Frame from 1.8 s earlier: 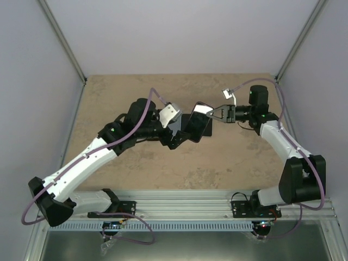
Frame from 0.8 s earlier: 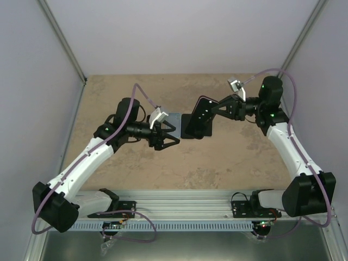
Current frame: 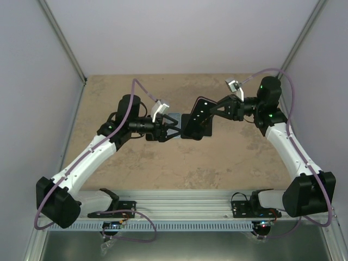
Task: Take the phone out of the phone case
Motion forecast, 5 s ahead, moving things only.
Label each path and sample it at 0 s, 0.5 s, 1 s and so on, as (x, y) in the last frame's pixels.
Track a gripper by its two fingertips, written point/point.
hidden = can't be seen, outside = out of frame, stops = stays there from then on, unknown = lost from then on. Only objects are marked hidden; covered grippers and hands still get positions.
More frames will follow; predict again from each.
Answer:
dark phone with pink edge: (201, 118) (200, 118) (200, 119) (200, 117) (200, 117) (200, 115) (199, 115) (199, 116) (198, 118) (193, 123) (185, 129)
black phone case: (201, 118) (200, 118) (200, 119) (200, 117) (200, 117) (200, 115) (199, 115) (199, 116) (198, 118) (193, 123) (185, 129)
robot's left gripper: (178, 123)/(182, 132) (176, 121)/(182, 129) (179, 129)/(181, 138) (178, 127)/(181, 134) (179, 127)/(182, 135) (177, 123)/(182, 130) (177, 122)/(182, 129) (176, 122)/(181, 129) (178, 126)/(181, 131) (180, 130)/(180, 132) (181, 131)/(181, 132)
robot's right gripper: (210, 110)/(209, 109) (210, 110)/(209, 109) (210, 110)/(209, 109) (210, 110)/(209, 109) (209, 109)/(209, 108) (209, 108)/(209, 107) (209, 108)/(209, 107) (209, 109)/(208, 108) (207, 110)/(207, 109) (201, 114)/(201, 113) (192, 120)/(191, 120)

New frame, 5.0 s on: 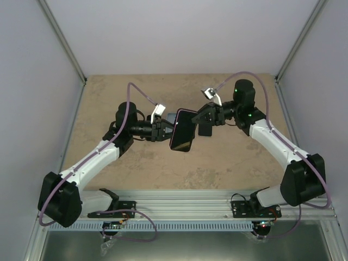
dark phone with pink edge: (184, 130) (182, 131) (180, 132) (180, 131) (175, 126) (168, 120) (164, 118) (162, 119) (162, 119) (163, 117) (165, 115)
black phone case: (184, 130) (182, 131) (180, 132) (180, 131) (175, 126) (167, 121) (163, 119) stops
robot's left gripper: (181, 131)/(181, 132) (182, 131)/(182, 131) (179, 132)/(179, 132) (179, 131)/(179, 130) (174, 126)/(175, 125) (166, 118)/(166, 117) (162, 119)/(162, 118) stops
robot's right gripper: (192, 121)/(191, 120) (189, 120)/(189, 120) (191, 119)/(189, 118) (192, 108)/(195, 104) (193, 99)/(202, 88) (170, 114)/(180, 98) (159, 130)/(167, 113) (159, 133)/(166, 117) (161, 131)/(166, 119) (162, 127)/(166, 120) (166, 119)/(166, 117)

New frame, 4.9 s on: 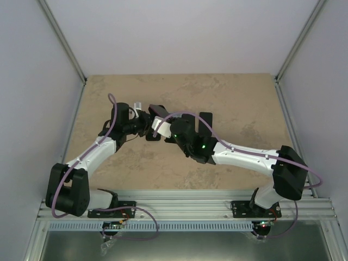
dark phone with pink edge: (165, 116) (171, 107) (205, 104) (226, 114) (227, 120) (226, 125) stops
black phone case: (162, 119) (160, 118) (159, 117) (158, 116) (158, 115) (157, 115) stops
robot's left gripper: (160, 120)/(161, 119) (159, 119)/(159, 118) (157, 119)/(158, 118) (157, 118)/(157, 117) (156, 116)/(157, 116) stops
robot's right gripper: (166, 119)/(166, 118) (173, 110)/(173, 109) (205, 102)/(205, 100) (229, 119)/(230, 117) (230, 121)/(231, 120) (229, 123)/(229, 122) (224, 130)/(225, 126) (223, 138)/(224, 131) (222, 142)/(225, 131) (220, 141)/(224, 128) (216, 134)/(222, 119)

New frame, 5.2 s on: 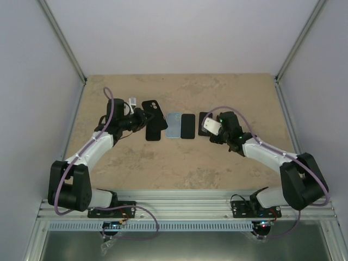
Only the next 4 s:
black phone case: (154, 115) (146, 114) (139, 120) (132, 128) (134, 128) stops
robot's left gripper: (153, 116)/(154, 115) (145, 113)/(146, 113) (128, 118)/(129, 117) (131, 128)/(132, 128) (133, 128)/(134, 128) (132, 128)/(135, 126) (118, 114)/(130, 113) (108, 87)/(127, 91) (113, 112)/(133, 114)
robot's right gripper: (213, 133)/(220, 116) (207, 119)/(220, 101) (210, 120)/(225, 104) (210, 122)/(224, 105) (208, 123)/(222, 107) (208, 124)/(221, 108) (209, 124)/(222, 108) (221, 112)/(237, 99) (241, 116)/(258, 109)

